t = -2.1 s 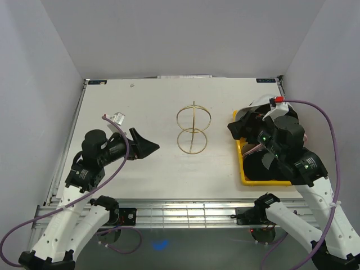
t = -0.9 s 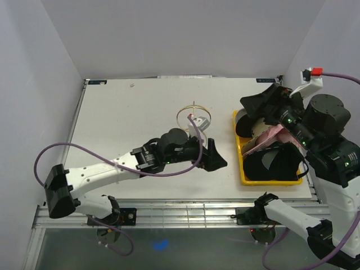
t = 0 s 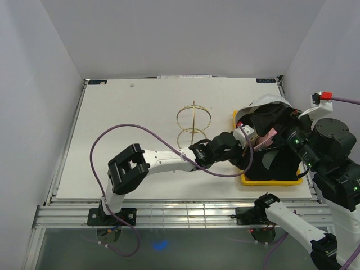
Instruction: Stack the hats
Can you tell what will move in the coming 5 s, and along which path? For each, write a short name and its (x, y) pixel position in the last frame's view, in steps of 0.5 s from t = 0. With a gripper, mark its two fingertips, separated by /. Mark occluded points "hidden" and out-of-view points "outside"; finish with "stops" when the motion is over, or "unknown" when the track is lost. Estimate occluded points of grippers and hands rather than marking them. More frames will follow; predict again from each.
black cap with gold logo: (273, 162) (273, 162) (273, 162) (274, 162) (277, 156) (270, 137) (255, 111) (236, 94) (232, 87) (232, 83) (231, 79)
robot's left gripper: (244, 152)/(254, 161) (248, 156)/(253, 162) (248, 157)/(252, 162) (251, 160)/(251, 160) (256, 155)/(256, 155) (246, 147)/(246, 147) (225, 119)/(225, 119) (211, 105)/(211, 105) (211, 103)/(211, 103) (213, 101)/(213, 101) (215, 100)/(215, 100)
robot's right gripper: (253, 115)/(270, 121) (250, 117)/(268, 122) (249, 119)/(267, 124) (249, 119)/(267, 124) (247, 118)/(266, 123) (250, 105)/(268, 110) (233, 74)/(252, 81) (212, 75)/(228, 83) (210, 83)/(224, 90) (212, 88)/(221, 92) (216, 93)/(218, 94)

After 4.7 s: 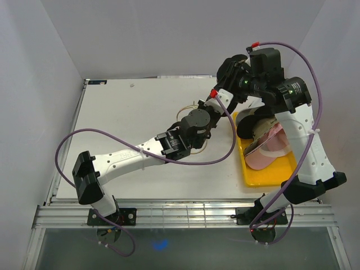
black cap with gold logo: (233, 82) (230, 77) (226, 72) (213, 59) (197, 74) (192, 91) (193, 107) (195, 116) (197, 124) stops
pink cap: (274, 145) (274, 145) (274, 145) (274, 145) (275, 145) (276, 144) (277, 144) (277, 143) (279, 142) stops
robot's left gripper: (214, 101)/(214, 101) (215, 100)/(215, 100) (203, 93)/(215, 99) (174, 92)/(186, 97) (163, 91)/(175, 95) (165, 93)/(177, 97) (171, 95)/(184, 100) (182, 103)/(195, 107) (186, 104)/(198, 106) (190, 107)/(201, 110) (190, 108)/(200, 111)
robot's right gripper: (212, 90)/(221, 94) (217, 94)/(217, 94) (220, 93)/(220, 93) (209, 83)/(209, 83) (193, 95)/(193, 95) (197, 111)/(197, 111) (199, 126)/(199, 126) (204, 135)/(204, 135) (203, 141)/(203, 142) (203, 146)/(203, 146) (205, 140)/(205, 144)

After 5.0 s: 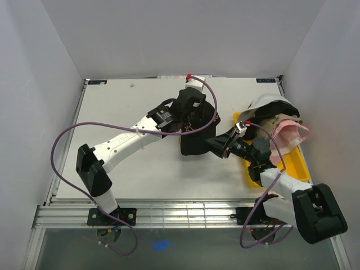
black cap with gold logo: (199, 126) (202, 124) (205, 122) (205, 121) (204, 120) (203, 120) stops
robot's left gripper: (190, 109)/(200, 111) (193, 108)/(203, 111) (195, 112)/(205, 115) (196, 112)/(206, 115) (196, 110)/(206, 113) (196, 111)/(206, 114) (195, 111)/(205, 114) (192, 109)/(202, 112) (183, 108)/(194, 110) (181, 110)/(192, 113) (170, 106)/(182, 106)
robot's right gripper: (205, 139)/(205, 144) (208, 136)/(214, 144) (214, 140)/(219, 144) (218, 127)/(227, 132) (216, 109)/(228, 116) (218, 113)/(223, 115) (219, 113)/(223, 115) (223, 106)/(233, 110) (218, 103)/(225, 106) (220, 102)/(225, 104) (221, 97)/(231, 101)

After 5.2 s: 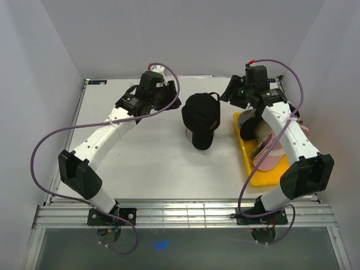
robot's left gripper: (170, 104)/(181, 103) (183, 106)/(191, 104) (185, 107)/(192, 106) (187, 108)/(192, 107) (189, 109)/(193, 108) (191, 110)/(195, 110) (196, 110)/(199, 110) (202, 118)/(206, 118) (204, 123)/(208, 123) (202, 120)/(206, 119) (200, 113)/(204, 113)
robot's right gripper: (221, 98)/(230, 102) (222, 101)/(231, 105) (222, 105)/(231, 109) (221, 107)/(230, 111) (221, 109)/(228, 112) (220, 111)/(227, 114) (219, 108)/(226, 110) (218, 109)/(225, 112) (208, 109)/(215, 111) (206, 105)/(218, 107) (208, 98)/(222, 101)

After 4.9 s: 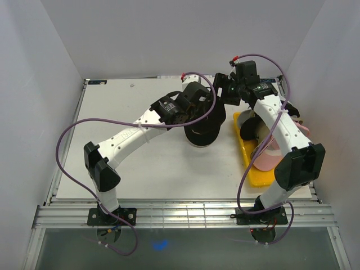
robot's left gripper: (200, 115)/(204, 115) (197, 111)/(201, 110) (199, 110)/(203, 109) (197, 110)/(201, 109) (196, 116)/(200, 115) (196, 117)/(200, 116) (195, 117)/(200, 115) (194, 111)/(203, 109) (191, 110)/(199, 109) (187, 117)/(196, 117) (185, 119)/(194, 118)
robot's right gripper: (207, 98)/(221, 101) (213, 95)/(226, 100) (215, 93)/(224, 96) (217, 100)/(222, 102) (213, 99)/(222, 102) (211, 96)/(223, 100) (213, 94)/(226, 98) (223, 94)/(237, 98) (258, 128)/(272, 135) (274, 138)/(282, 144) (270, 138)/(277, 144)

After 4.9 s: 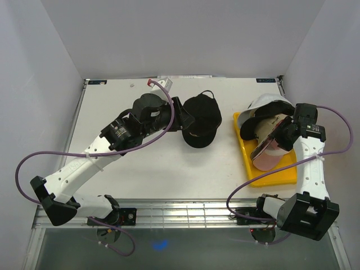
pink cap: (278, 145) (277, 145) (284, 146) (301, 140) (303, 118) (255, 73) (214, 47) (196, 47) (189, 54) (189, 59) (195, 68)
robot's left gripper: (185, 119)/(194, 118) (185, 119)/(194, 119) (186, 121)/(194, 120) (189, 124)/(197, 123) (189, 124)/(198, 124) (190, 115)/(200, 114) (150, 90)/(153, 80) (163, 85)/(159, 77) (171, 85)/(166, 78) (168, 82)/(166, 80) (177, 87)/(175, 85)
robot's right gripper: (271, 139)/(278, 145) (266, 143)/(271, 148) (277, 148)/(277, 148) (292, 141)/(292, 141) (293, 125)/(293, 126) (259, 87)/(259, 87) (213, 60)/(213, 60) (202, 62)/(202, 62) (197, 69)/(197, 69) (197, 73)/(197, 74) (194, 83)/(194, 89)

